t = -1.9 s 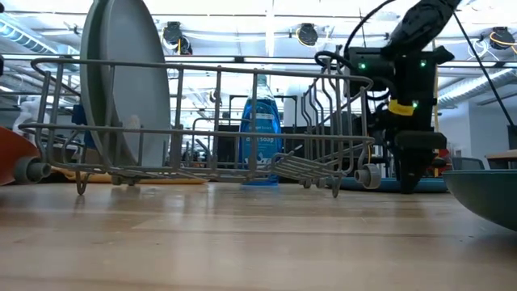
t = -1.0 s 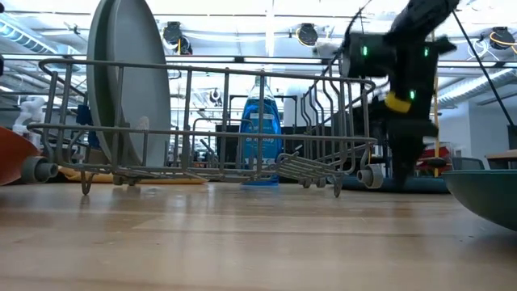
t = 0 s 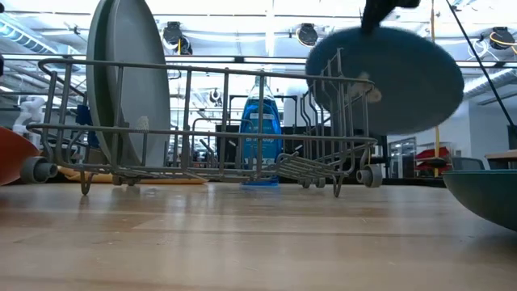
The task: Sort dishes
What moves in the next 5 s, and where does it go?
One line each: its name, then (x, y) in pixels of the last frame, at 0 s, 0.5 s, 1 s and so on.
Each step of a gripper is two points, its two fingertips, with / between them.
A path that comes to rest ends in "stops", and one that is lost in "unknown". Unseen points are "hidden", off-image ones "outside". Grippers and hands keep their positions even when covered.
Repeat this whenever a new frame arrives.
blue plate: (385, 81) (327, 6) (251, 5) (182, 14) (168, 54) (167, 77) (155, 81) stops
robot's right gripper: (363, 35)/(363, 35) outside outside outside outside (149, 6)/(149, 6) (141, 14)/(145, 19) outside/(152, 2) outside outside outside/(508, 90)

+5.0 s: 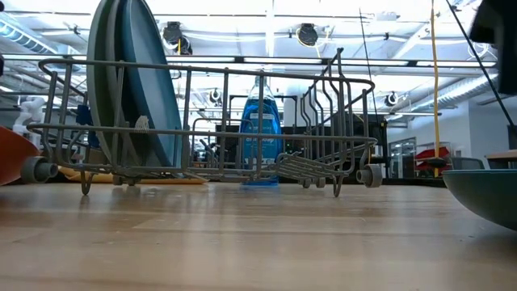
dark teal bowl: (509, 199) (509, 199) (509, 199) (509, 183) (507, 173) (500, 152) (483, 65) hidden hidden (186, 45) (193, 71)
robot's right gripper: outside/(508, 90) outside (499, 131)/(513, 175) outside outside outside outside outside outside outside (201, 17)/(201, 17)

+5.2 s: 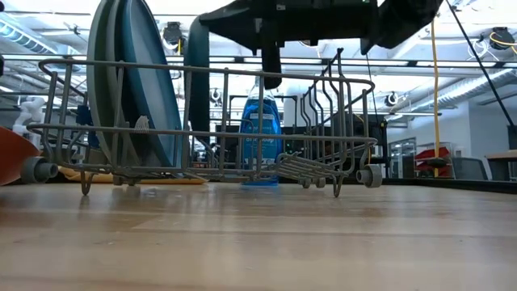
dark teal bowl: (197, 84) (201, 94) (195, 96) (194, 104) (196, 113) (191, 112) stops
robot's right gripper: (201, 22)/(201, 22) (202, 27)/(202, 27) (195, 26)/(195, 26) (195, 50)/(195, 50) (195, 58)/(199, 68) outside/(179, 25) outside outside outside outside outside

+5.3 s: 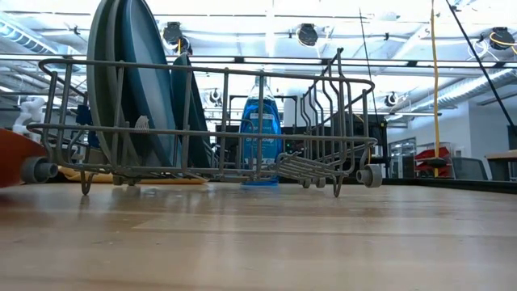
orange bowl: (9, 157) (10, 153) (11, 114) (13, 60) hidden hidden hidden hidden (255, 2) (235, 23) (231, 58)
robot's right gripper: outside outside outside outside outside outside outside outside outside outside (220, 37)/(220, 38)

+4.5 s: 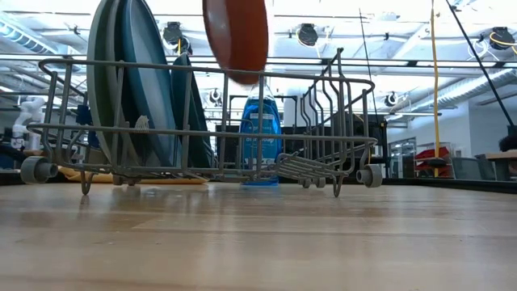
orange bowl: (235, 23) (231, 58) (228, 94) (224, 115) (222, 114) stops
robot's right gripper: outside (220, 37)/(220, 38) (208, 63)/(208, 64) (211, 77)/(212, 78) (205, 78)/(216, 86) (194, 63)/(215, 76) (198, 33)/(219, 50) outside/(240, 4) outside outside outside

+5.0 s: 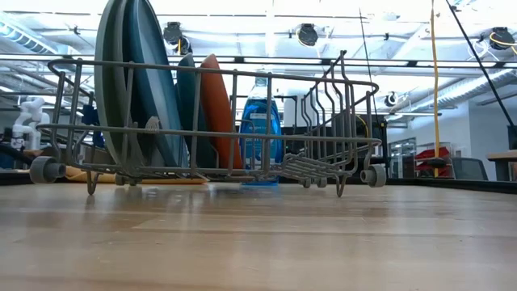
black bowl: hidden hidden (11, 188) hidden hidden hidden hidden hidden (212, 2) (231, 4) (258, 12)

